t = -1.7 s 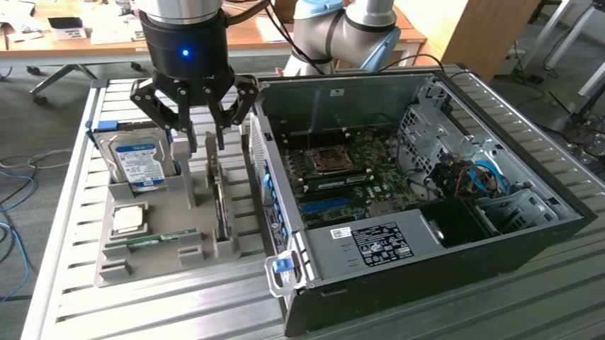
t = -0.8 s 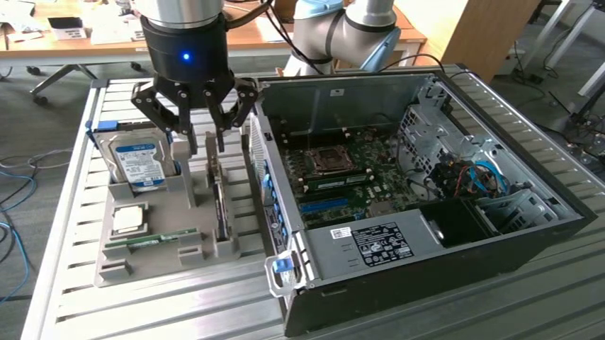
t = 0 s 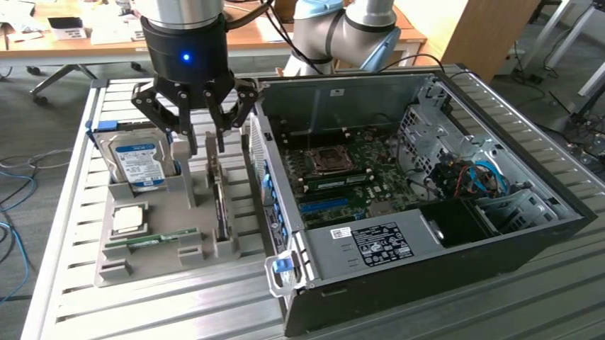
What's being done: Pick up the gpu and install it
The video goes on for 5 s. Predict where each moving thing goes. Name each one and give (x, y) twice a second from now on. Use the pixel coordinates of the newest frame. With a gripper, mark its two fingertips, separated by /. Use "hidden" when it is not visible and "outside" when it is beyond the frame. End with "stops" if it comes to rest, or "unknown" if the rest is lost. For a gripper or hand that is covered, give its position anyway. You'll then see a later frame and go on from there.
gripper: (220, 150)/(196, 152) (220, 150)/(196, 152) (220, 152)/(196, 154) (221, 155)/(197, 157) (221, 159)/(197, 161) (221, 161)/(198, 163) (221, 161)/(198, 164) (222, 162)/(198, 164) (222, 165)/(199, 167) stops

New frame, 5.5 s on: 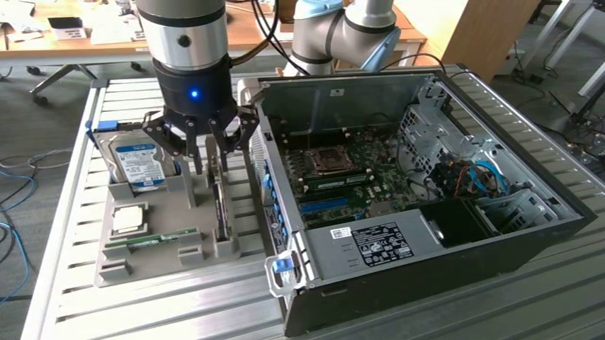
gripper: (224, 169)/(201, 171) (224, 169)/(201, 171) (224, 169)/(201, 172) (225, 171)/(202, 174) (225, 173)/(203, 175) (227, 173)/(204, 175) (228, 175)/(206, 177) (228, 179)/(206, 181) (229, 183)/(207, 185) stops

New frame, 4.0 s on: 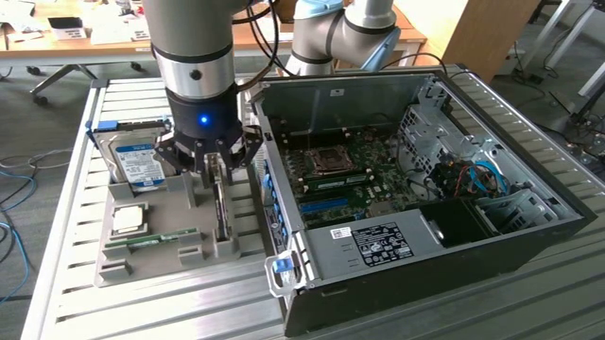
gripper: (229, 183)/(207, 185) (229, 185)/(208, 188) (229, 186)/(208, 188) (230, 189)/(208, 192) (230, 192)/(209, 194) (230, 193)/(209, 195) stops

